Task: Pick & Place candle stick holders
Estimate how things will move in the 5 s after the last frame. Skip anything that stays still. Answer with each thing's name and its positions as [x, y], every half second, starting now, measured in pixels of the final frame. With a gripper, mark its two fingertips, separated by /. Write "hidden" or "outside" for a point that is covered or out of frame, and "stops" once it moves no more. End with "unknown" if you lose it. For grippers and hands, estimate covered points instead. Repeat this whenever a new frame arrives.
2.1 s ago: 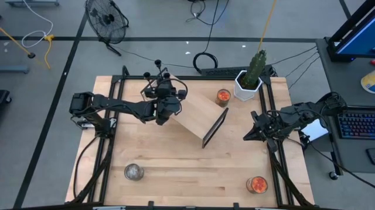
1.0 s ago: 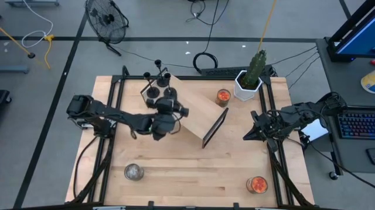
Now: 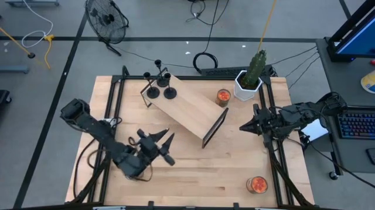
robot's left gripper: [169, 129]/[174, 133] [168, 136]/[173, 141] [162, 162]/[165, 166] [132, 156]/[136, 159] [127, 157]/[131, 160] [126, 164]/[130, 167] [129, 166]/[133, 169] [127, 164]/[133, 168] [124, 161]/[131, 165] [126, 166]/[132, 170] [132, 168]/[132, 168]

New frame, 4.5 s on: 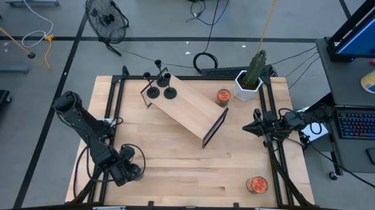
silver glass candle holder: [134, 172] [141, 172] [147, 172] [164, 163] [181, 142] [189, 123] [186, 115] [185, 114] stops
robot's left gripper: [126, 166]/[132, 170] [132, 168]/[132, 168] [136, 167]/[136, 167] [155, 156]/[155, 156] [170, 135]/[170, 135] [180, 118]/[180, 118] [177, 109]/[177, 109] stops

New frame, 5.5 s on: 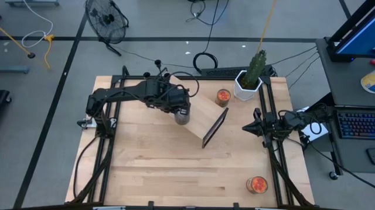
robot's left gripper: [174, 107]/[175, 107] [176, 109]/[176, 109] [174, 125]/[174, 125] [178, 121]/[178, 121] [175, 132]/[176, 133] [167, 133]/[167, 134] [152, 124]/[152, 124] [153, 127]/[153, 127] [151, 126]/[152, 126] stops
robot's right gripper: [244, 128]/[244, 128] [244, 128]/[244, 128] [244, 128]/[244, 128] [244, 128]/[244, 128] [245, 117]/[245, 117] [243, 103]/[243, 103] [241, 94]/[241, 94] [233, 87]/[233, 87] [225, 83]/[225, 83] [222, 85]/[222, 83] [223, 88]/[223, 83]

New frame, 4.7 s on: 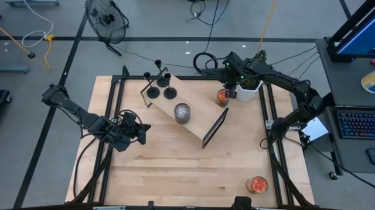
glass holder with orange candle: [223, 98] [223, 98] [223, 98] [223, 98] [223, 97] [224, 94] [224, 91] [224, 88] [224, 82] [227, 89] [229, 94]
robot's right gripper: [222, 85]/[223, 82] [223, 90]/[223, 85] [222, 91]/[223, 86] [223, 91]/[224, 86] [223, 87]/[223, 87] [225, 85]/[225, 85] [225, 83]/[225, 83] [227, 79]/[227, 79] [229, 69]/[229, 69] [221, 72]/[221, 72] [224, 73]/[224, 72]

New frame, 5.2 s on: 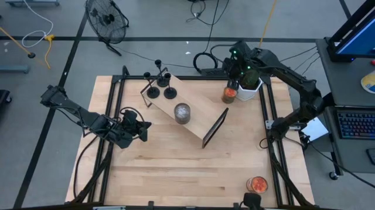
glass holder with orange candle: [229, 94] [229, 94] [229, 94] [228, 95] [227, 95] [226, 95] [227, 91] [223, 85] [217, 93] [207, 100] [200, 103]
robot's right gripper: [224, 75]/[225, 73] [228, 85]/[228, 77] [227, 88]/[227, 80] [227, 91]/[226, 84] [226, 89]/[226, 86] [225, 86]/[225, 86] [228, 83]/[228, 83] [226, 74]/[226, 74] [219, 83]/[219, 83] [209, 90]/[209, 90] [200, 93]/[200, 93]

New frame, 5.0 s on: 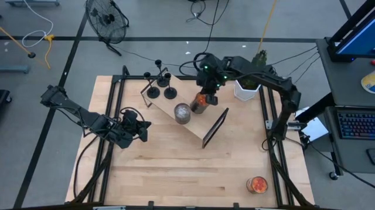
robot's left gripper: [151, 123]/[152, 123] [151, 123]/[152, 123] [151, 123]/[152, 123] [151, 123]/[152, 123] [151, 122]/[152, 123] [151, 123]/[152, 123] [151, 123]/[152, 124] [151, 128]/[152, 129] [152, 127]/[153, 128] [159, 133]/[159, 135] [154, 134]/[154, 135]
robot's right gripper: [200, 93]/[200, 93] [196, 92]/[196, 92] [194, 93]/[194, 91] [197, 87]/[197, 83] [227, 102]/[227, 102] [247, 133]/[247, 133] [263, 164]/[263, 164] [268, 168]/[268, 168] [266, 170]/[266, 165] [263, 169]/[263, 161] [263, 179]/[262, 170]

